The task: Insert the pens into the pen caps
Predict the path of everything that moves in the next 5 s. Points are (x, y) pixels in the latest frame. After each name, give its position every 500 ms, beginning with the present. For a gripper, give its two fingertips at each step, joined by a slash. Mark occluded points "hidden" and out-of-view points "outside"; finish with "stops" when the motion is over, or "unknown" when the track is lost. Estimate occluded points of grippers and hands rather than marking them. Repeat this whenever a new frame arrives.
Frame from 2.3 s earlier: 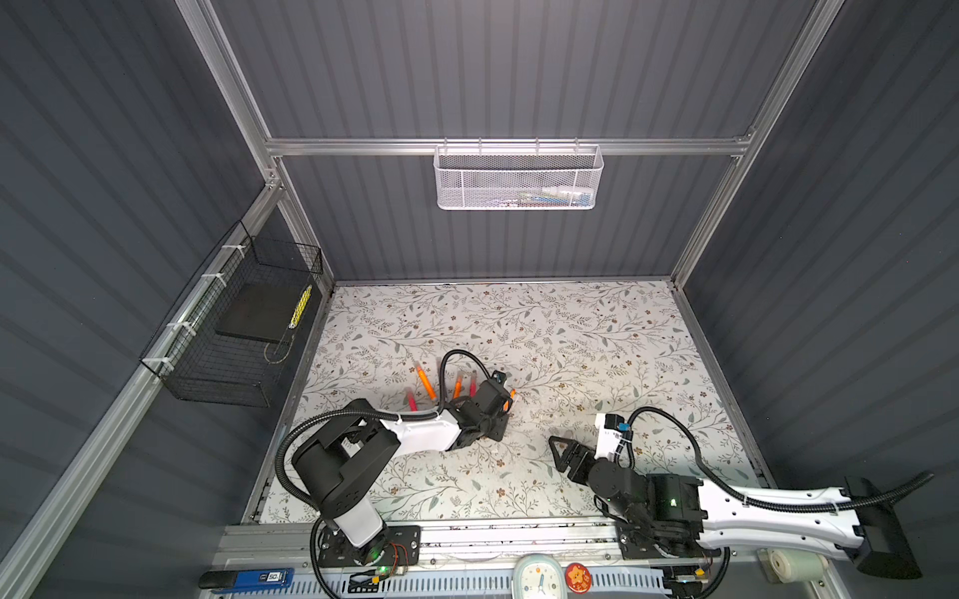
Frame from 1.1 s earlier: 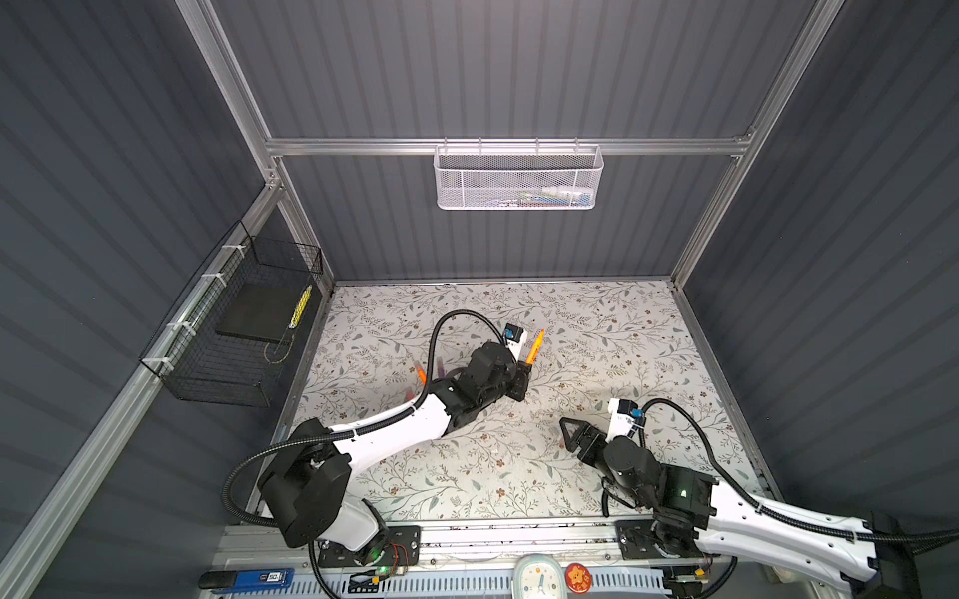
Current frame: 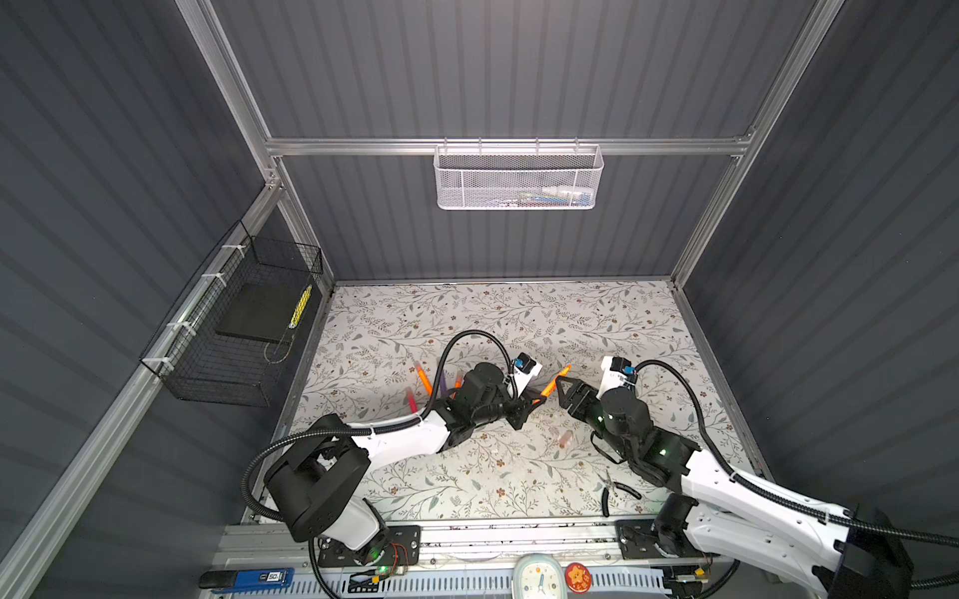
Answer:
orange pen: (553, 383) (557, 390) (557, 391) (559, 392) (554, 396) (540, 387) (525, 375) (509, 372) stops
robot's left gripper: (542, 396)/(545, 400) (546, 400)/(549, 404) (549, 400)/(552, 404) (548, 397)/(556, 406) (547, 397)/(557, 408) (549, 398)/(556, 407) (550, 398)/(554, 402) (507, 380)/(512, 382) stops
robot's right gripper: (557, 378)/(575, 387) (558, 371)/(572, 379) (553, 374)/(562, 379) (556, 375)/(561, 377) (548, 381)/(552, 383) (542, 383)/(546, 385) (537, 380)/(550, 386) (561, 401)/(578, 410) (559, 428)/(580, 436) (549, 428)/(568, 434) (553, 433)/(571, 436)

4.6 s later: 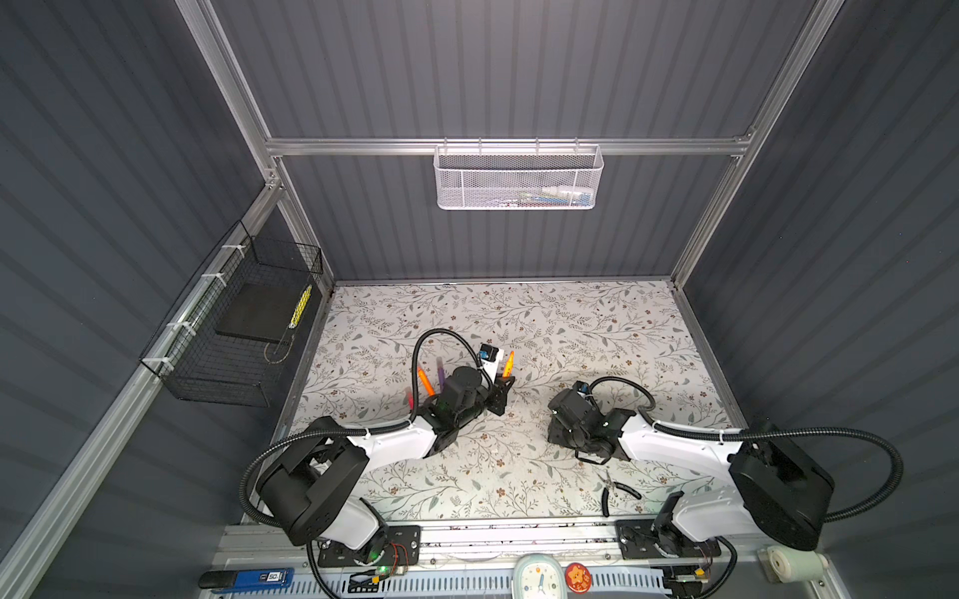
orange pen: (508, 368) (509, 367) (509, 368) (511, 369) (520, 373) (531, 379) (535, 383) stops
robot's left gripper: (509, 377)/(514, 379) (510, 376)/(515, 378) (510, 376)/(515, 379) (511, 377)/(516, 379) (520, 379)/(525, 382) (536, 388)/(540, 391) (539, 390)/(543, 393) stops
robot's right gripper: (549, 428)/(568, 434) (553, 433)/(571, 436) (557, 432)/(566, 433) (560, 428)/(566, 429) (577, 387)/(582, 389) (564, 354)/(568, 356) (550, 344)/(555, 346) (548, 343)/(551, 345) (550, 351)/(554, 352) (543, 355)/(547, 357) (541, 361)/(545, 362)

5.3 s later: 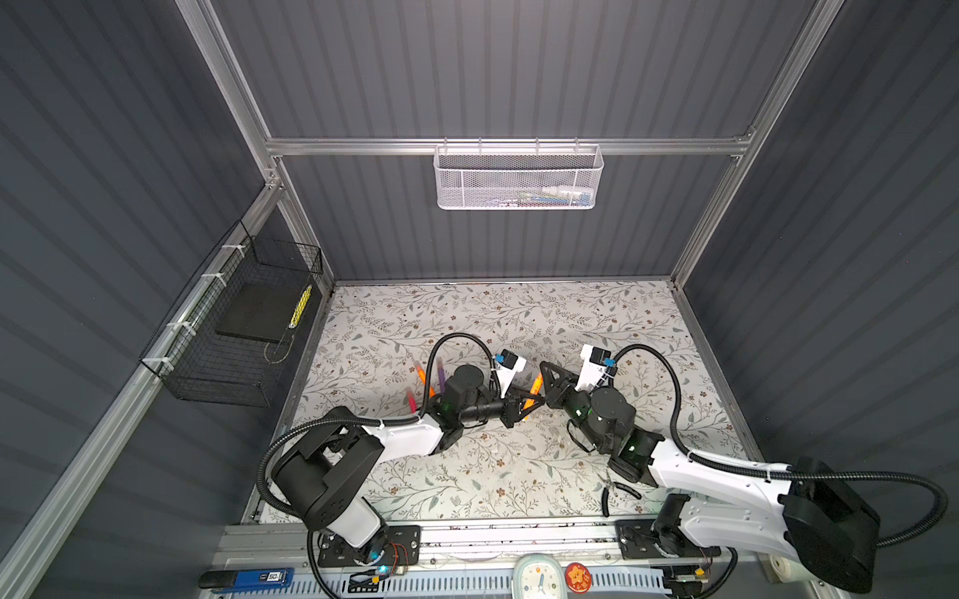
orange pen: (533, 391) (535, 391) (546, 400) (547, 401) (545, 403) (539, 412) (528, 425) (519, 410) hidden hidden hidden
robot's left gripper: (542, 398)/(545, 400) (543, 393)/(545, 397) (548, 399)/(551, 403) (551, 403)/(554, 408) (551, 404)/(554, 409) (543, 414)/(546, 419) (530, 426)/(533, 431) (529, 428)/(532, 432) (498, 393)/(503, 395) (489, 396)/(495, 398) (474, 382)/(508, 395)
robot's right gripper: (540, 364)/(544, 365) (535, 377)/(547, 378) (552, 368)/(565, 370) (546, 361)/(555, 364) (549, 367)/(553, 369) (542, 380)/(546, 381) (529, 394)/(533, 394) (529, 395)/(534, 396) (580, 397)/(607, 410) (609, 339)/(651, 355) (636, 351)/(677, 364)

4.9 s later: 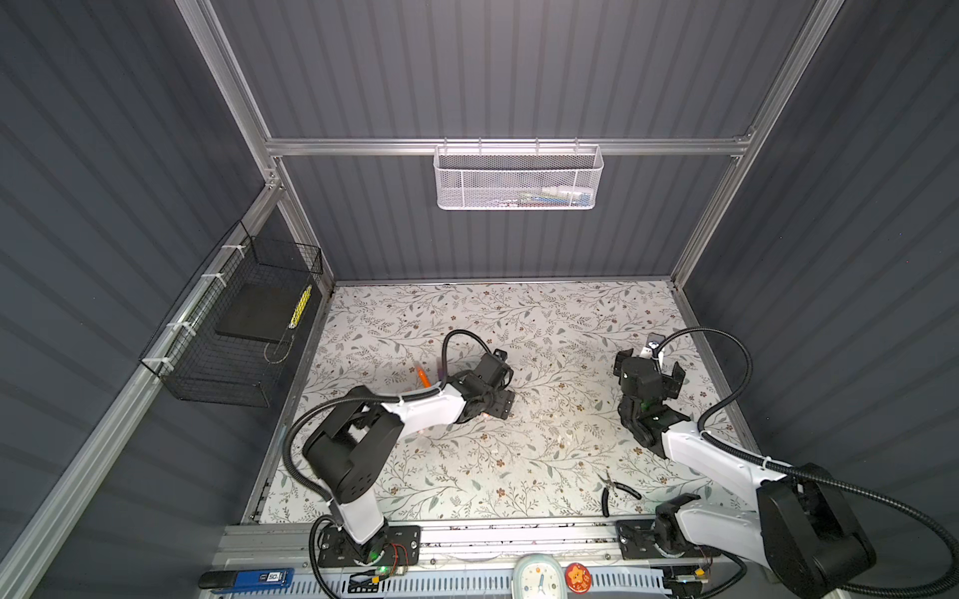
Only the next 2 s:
robot's left gripper: (482, 390)/(508, 401) (399, 370)/(438, 371) (357, 379)/(394, 372) (361, 367)/(397, 361) (363, 367)/(399, 361)

